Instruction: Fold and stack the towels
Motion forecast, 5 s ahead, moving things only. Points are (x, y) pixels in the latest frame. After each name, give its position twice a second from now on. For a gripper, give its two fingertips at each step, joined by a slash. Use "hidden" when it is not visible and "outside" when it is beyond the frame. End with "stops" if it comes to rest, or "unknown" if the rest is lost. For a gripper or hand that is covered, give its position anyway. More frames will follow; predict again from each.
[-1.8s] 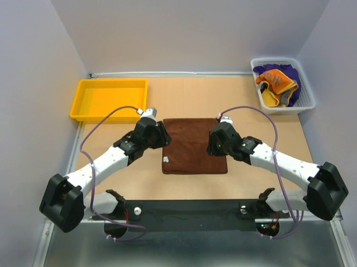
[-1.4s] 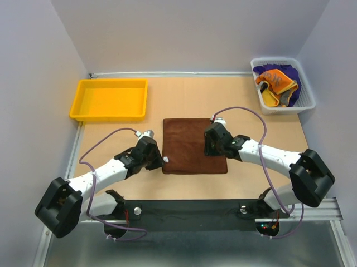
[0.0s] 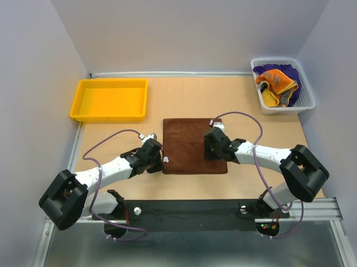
robot's left gripper: (163, 168)/(163, 168) (163, 168)/(163, 168) (155, 165)/(166, 163) (152, 125)/(164, 125) (148, 122)/(163, 126) (145, 121)/(161, 125) (152, 112)/(166, 116) (163, 111)/(169, 113) (163, 118)/(168, 121) stops
robot's right gripper: (205, 155)/(211, 154) (206, 155)/(212, 155) (206, 149)/(215, 148) (218, 121)/(227, 118) (216, 118)/(221, 115) (215, 121)/(219, 118) stops

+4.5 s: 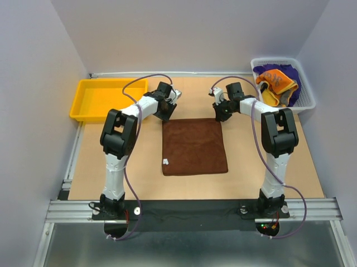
brown towel: (194, 147) (194, 147) (194, 147) (194, 145) (192, 139) (193, 140) (194, 144) (194, 149) stops
robot's left gripper: (162, 118)/(167, 121) (164, 120)/(167, 121) (165, 121)/(166, 121) (164, 119)/(164, 119) (162, 112)/(162, 112) (161, 111)/(161, 111) (163, 128)/(163, 128) (163, 138)/(163, 138) (163, 144)/(163, 144) (164, 150)/(164, 150) (164, 146)/(171, 148)
robot's right gripper: (217, 120)/(217, 120) (218, 120)/(218, 120) (218, 120)/(218, 120) (219, 116)/(219, 116) (219, 111)/(219, 111) (222, 111)/(222, 111) (226, 123)/(226, 123) (226, 140)/(226, 140) (227, 145)/(227, 145) (226, 153)/(226, 153) (220, 151)/(228, 148)

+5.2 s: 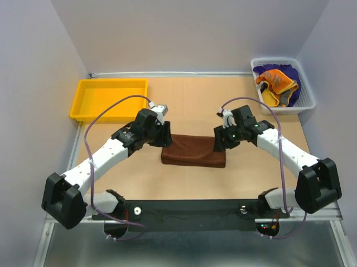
brown towel: (194, 151) (194, 151) (196, 152) (196, 152) (196, 152) (196, 153) (197, 152) (200, 148) stops
robot's left gripper: (163, 140)/(173, 142) (169, 155)/(171, 155) (164, 163)/(166, 161) (163, 157)/(165, 156) (162, 164)/(162, 164) (159, 156)/(166, 152) (169, 144)/(170, 144) (159, 146)/(167, 142) (130, 130)/(143, 123) (123, 133)/(138, 127) (123, 132)/(138, 126)
robot's right gripper: (213, 150)/(221, 147) (208, 162)/(215, 161) (218, 160)/(225, 160) (211, 149)/(217, 149) (219, 153)/(225, 154) (215, 144)/(221, 144) (219, 140)/(222, 141) (221, 132)/(226, 133) (189, 147)/(203, 141) (172, 166)/(182, 157) (174, 160)/(179, 155)

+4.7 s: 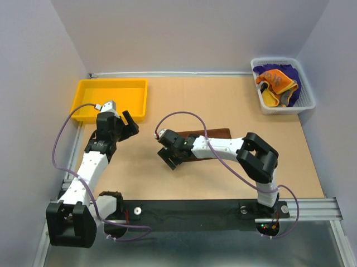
brown towel: (201, 146) (200, 146) (200, 145) (200, 145) (198, 146) (198, 146) (185, 134) (164, 114) (146, 103) (134, 99) (127, 99)
robot's left gripper: (123, 132)/(138, 126) (126, 134)/(141, 128) (150, 147)/(161, 141) (165, 150)/(175, 142) (171, 148)/(179, 140) (173, 148)/(176, 145) (175, 140)/(175, 140) (148, 98)/(148, 98) (122, 92)/(122, 92) (109, 92)/(109, 92) (105, 94)/(105, 94)
robot's right gripper: (172, 164)/(181, 155) (177, 157)/(177, 157) (179, 157)/(179, 157) (179, 155)/(179, 155) (178, 154)/(178, 154) (179, 153)/(179, 153) (175, 157)/(190, 148) (182, 153)/(198, 143) (184, 160)/(199, 150) (179, 158)/(194, 147) (179, 158)/(193, 146)

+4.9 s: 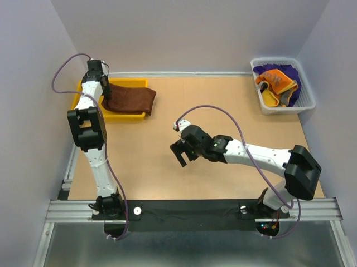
brown towel: (128, 99) (123, 100) (118, 102) (114, 103) stops
orange, yellow and grey patterned towel: (277, 87) (277, 87) (277, 87) (277, 87) (277, 87) (276, 87) (275, 86) (272, 77) (226, 63) (203, 124) (189, 160)
robot's left gripper: (105, 94)/(105, 94) (100, 95)/(100, 95) (96, 98)/(96, 98) (81, 97)/(94, 94) (104, 87)/(121, 82) (129, 122)/(146, 122) (130, 119)/(148, 118) (131, 118)/(148, 118) (130, 118)/(147, 118) (141, 120)/(158, 120) (174, 128)/(190, 131)
robot's right gripper: (179, 158)/(193, 147) (180, 158)/(194, 146) (180, 157)/(194, 145) (184, 150)/(199, 138) (238, 96)/(258, 99) (273, 84)/(289, 91) (283, 83)/(289, 85) (284, 68)/(284, 68) (232, 55)/(232, 55) (197, 168)/(205, 164) (217, 147)/(230, 148)

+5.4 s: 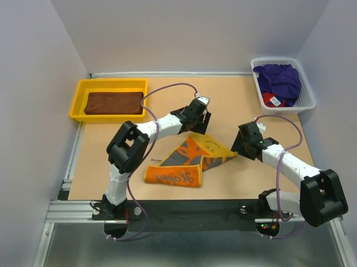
orange, yellow and grey patterned towel: (189, 160) (189, 160) (188, 158) (189, 148) (185, 113) (184, 94) (189, 114) (193, 125) (189, 129) (189, 130) (190, 134)
robot's left gripper: (191, 126)/(204, 130) (190, 127)/(200, 131) (195, 128)/(199, 129) (190, 123)/(190, 123) (177, 66)/(177, 66) (166, 69)/(166, 69) (154, 76)/(154, 76) (162, 77)/(162, 77) (167, 82)/(167, 82) (167, 92)/(167, 92) (166, 109)/(166, 109)
robot's right gripper: (234, 149)/(245, 154) (234, 154)/(241, 158) (235, 155)/(235, 155) (232, 139)/(232, 139) (229, 76)/(229, 76) (232, 64)/(232, 64) (237, 69)/(237, 69) (218, 73)/(218, 73) (214, 86)/(214, 86) (214, 95)/(214, 95) (217, 110)/(217, 110)

